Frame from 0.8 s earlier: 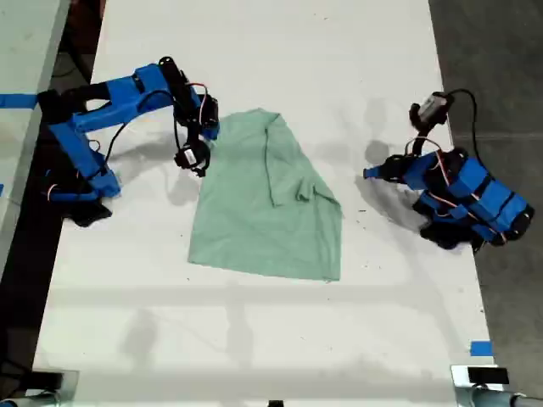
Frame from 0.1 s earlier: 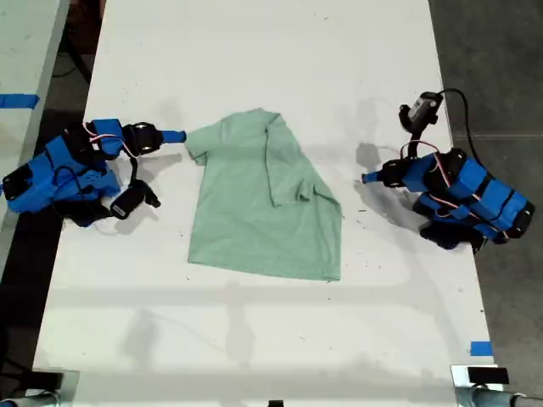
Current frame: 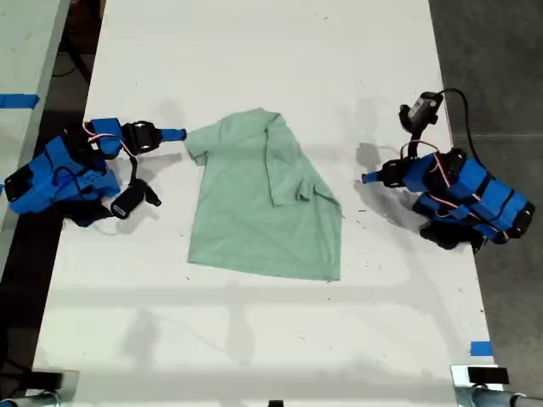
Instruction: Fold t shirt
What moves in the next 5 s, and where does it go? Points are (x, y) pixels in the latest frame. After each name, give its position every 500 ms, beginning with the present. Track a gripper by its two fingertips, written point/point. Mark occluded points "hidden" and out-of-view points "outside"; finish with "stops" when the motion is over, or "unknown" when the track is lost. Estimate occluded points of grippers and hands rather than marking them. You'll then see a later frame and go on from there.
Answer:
robot's left gripper: (186, 135)/(186, 135) (195, 122)/(208, 121) (197, 133)/(199, 133) (212, 129)/(213, 129) (263, 171)/(265, 172) (230, 110)/(230, 110) (196, 170)/(196, 170) (187, 186)/(192, 182) (190, 176)/(196, 173) stops

